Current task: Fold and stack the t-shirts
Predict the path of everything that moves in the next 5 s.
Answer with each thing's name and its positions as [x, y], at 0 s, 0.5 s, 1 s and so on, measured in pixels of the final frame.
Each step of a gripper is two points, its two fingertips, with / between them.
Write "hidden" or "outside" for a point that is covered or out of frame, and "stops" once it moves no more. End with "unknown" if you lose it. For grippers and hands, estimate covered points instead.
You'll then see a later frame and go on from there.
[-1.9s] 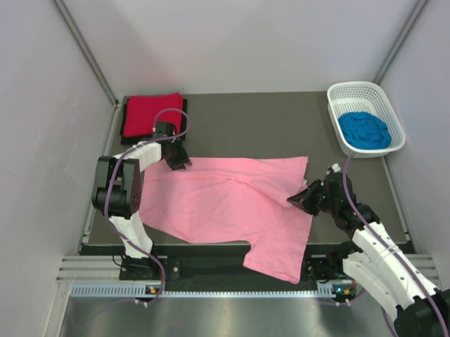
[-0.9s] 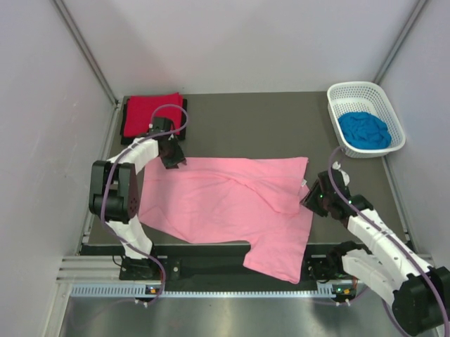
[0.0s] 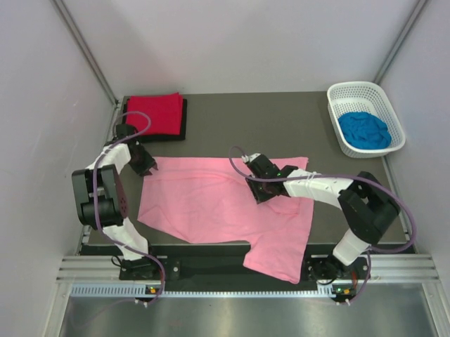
robot's left gripper: [152, 173]/[156, 169] [154, 173]/[154, 172] [151, 172]/[152, 172] [147, 172]/[148, 171] [143, 173]/[147, 171] [141, 175]/[145, 172] [144, 181]/[148, 177] [146, 179]/[146, 179] [143, 175]/[143, 175] stops
robot's right gripper: [257, 198]/[264, 194] [262, 194]/[264, 193] [266, 192]/[266, 192] stops

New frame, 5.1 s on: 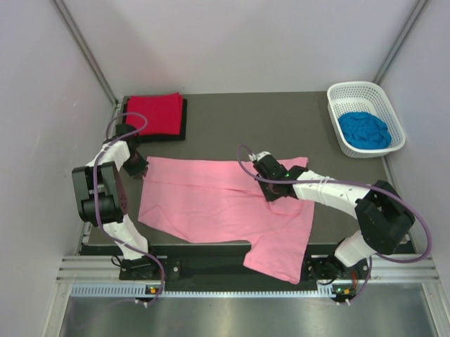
robot's left gripper: [142, 178]/[144, 176] [158, 160]/[162, 158] [168, 166]/[172, 164] [165, 168]/[169, 165] [163, 169]/[167, 166] [163, 169]/[167, 166] [162, 169]/[166, 166] [161, 169]/[165, 166] [161, 169]/[164, 166] [159, 169]/[164, 166] [164, 163]/[168, 161]
robot's right gripper: [269, 195]/[269, 194] [270, 198]/[272, 197] [265, 204]/[265, 204] [270, 202]/[273, 201] [272, 202]/[273, 202] [272, 202]/[272, 202] [266, 199]/[266, 199] [265, 201]/[265, 201] [266, 206]/[266, 206] [266, 198]/[269, 197] [252, 201]/[254, 200]

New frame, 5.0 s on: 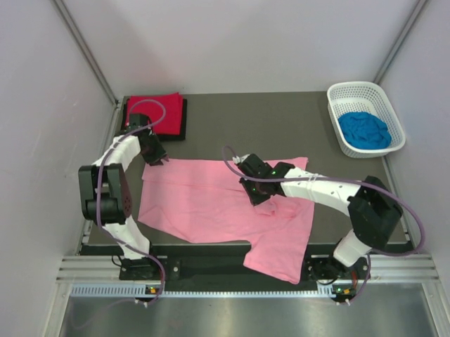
robot's left gripper: [164, 163]/[168, 161] [164, 161]/[169, 158] [163, 161]/[167, 158] [162, 163]/[167, 160] [162, 164]/[167, 161] [162, 165]/[167, 162] [163, 165]/[167, 163] [163, 166]/[168, 163] [165, 167]/[171, 164] [207, 175]/[212, 173] [242, 198]/[246, 197]
robot's right gripper: [252, 202]/[254, 200] [255, 206]/[258, 204] [256, 208]/[260, 206] [254, 204]/[257, 202] [252, 207]/[254, 206] [256, 208]/[258, 207] [255, 209]/[255, 209] [250, 209]/[250, 209] [243, 210]/[250, 208] [286, 199]/[292, 200] [296, 212]/[300, 213]

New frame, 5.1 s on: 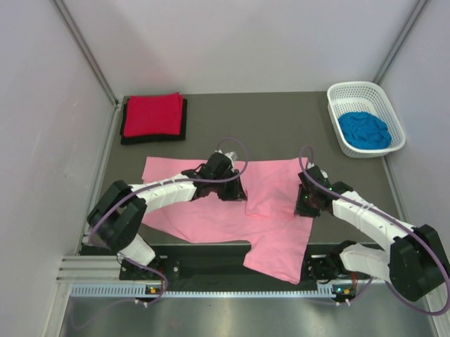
robot's left gripper: [242, 199]/[246, 198] [247, 207]/[252, 207] [247, 208]/[253, 207] [248, 209]/[250, 208] [248, 206]/[248, 206] [245, 208]/[245, 208] [243, 207]/[243, 207] [241, 208]/[241, 208] [237, 205]/[243, 205] [203, 164]/[209, 162] [174, 167]/[179, 163]
robot's right gripper: [296, 212]/[300, 213] [292, 211]/[295, 212] [293, 213]/[293, 213] [292, 208]/[292, 208] [292, 215]/[292, 215] [287, 221]/[287, 221] [286, 226]/[286, 226] [285, 230]/[285, 230] [286, 214]/[293, 218] [304, 169]/[312, 172] [303, 163]/[310, 165]

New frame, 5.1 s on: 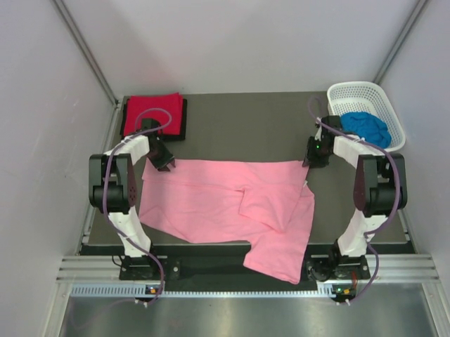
pink t-shirt: [233, 209] [234, 206] [240, 195] [243, 191] stops
robot's left gripper: [169, 170]/[174, 166] [164, 168]/[168, 165] [162, 162]/[165, 158] [160, 156]/[164, 152] [147, 160]/[151, 156] [162, 186]/[166, 179] [177, 198]/[178, 195] [172, 203]/[174, 199] [170, 206]/[173, 203] [171, 205]/[171, 205] [166, 197]/[166, 197]
robot's right gripper: [304, 165]/[309, 166] [309, 162]/[309, 162] [305, 146]/[305, 146] [305, 140]/[305, 140] [302, 140]/[309, 143] [304, 137]/[312, 142] [290, 155]/[298, 158] [292, 154]/[300, 158] [293, 156]/[302, 159] [293, 156]/[302, 159] [309, 171]/[318, 178]

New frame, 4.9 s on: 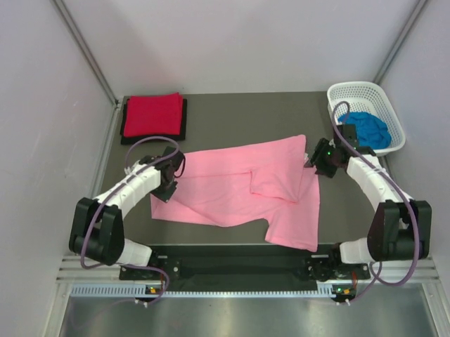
pink t-shirt: [243, 190] [245, 189] [245, 189] [245, 189] [245, 188] [246, 188] [246, 187] [247, 184] [246, 182] [244, 180] [240, 176]
robot's left gripper: [166, 198]/[166, 198] [166, 191]/[166, 191] [167, 191]/[167, 191] [166, 189]/[166, 189] [165, 188]/[165, 188] [165, 188]/[165, 188] [159, 187]/[159, 187] [157, 185]/[157, 185] [154, 186]/[154, 186] [151, 188]/[151, 188] [146, 190]/[146, 190]
robot's right gripper: [306, 166]/[315, 171] [325, 202]/[332, 208] [321, 196]/[328, 203] [319, 195]/[323, 199] [319, 197]/[321, 200] [318, 197]/[321, 201] [319, 200]/[319, 200] [320, 187]/[320, 187] [320, 182]/[320, 182] [316, 178]/[316, 178] [310, 160]/[310, 160]

